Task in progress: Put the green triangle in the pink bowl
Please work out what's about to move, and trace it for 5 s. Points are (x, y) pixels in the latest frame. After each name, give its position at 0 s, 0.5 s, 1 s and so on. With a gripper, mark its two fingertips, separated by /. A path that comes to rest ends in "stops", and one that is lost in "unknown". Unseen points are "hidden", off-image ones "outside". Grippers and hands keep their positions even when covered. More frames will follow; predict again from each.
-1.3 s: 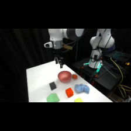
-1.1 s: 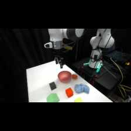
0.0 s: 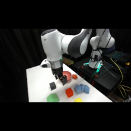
green triangular block: (53, 98) (53, 98) (53, 98) (53, 98) (53, 98) (53, 98) (53, 98) (53, 99) (52, 99) (48, 97) (47, 91)
gripper: (57, 79)/(64, 84) (54, 88)/(62, 94) (53, 91)/(60, 98) (51, 93)/(58, 99) (48, 92)/(54, 100) (49, 94)/(54, 102) (50, 94)/(55, 102) (52, 96)/(55, 101) (52, 96)/(54, 100) (48, 95)/(50, 99) (47, 89)/(49, 93)

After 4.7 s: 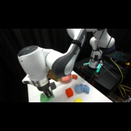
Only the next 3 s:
green triangular block: (47, 97) (47, 89) (51, 81) (57, 75) (61, 73) (62, 72) (62, 73)
gripper: (47, 93)/(49, 97) (47, 86)/(49, 89) (52, 78)/(53, 81) (58, 73)/(59, 76) (62, 71)/(62, 74) (63, 71)/(63, 73) (63, 70)/(63, 74)

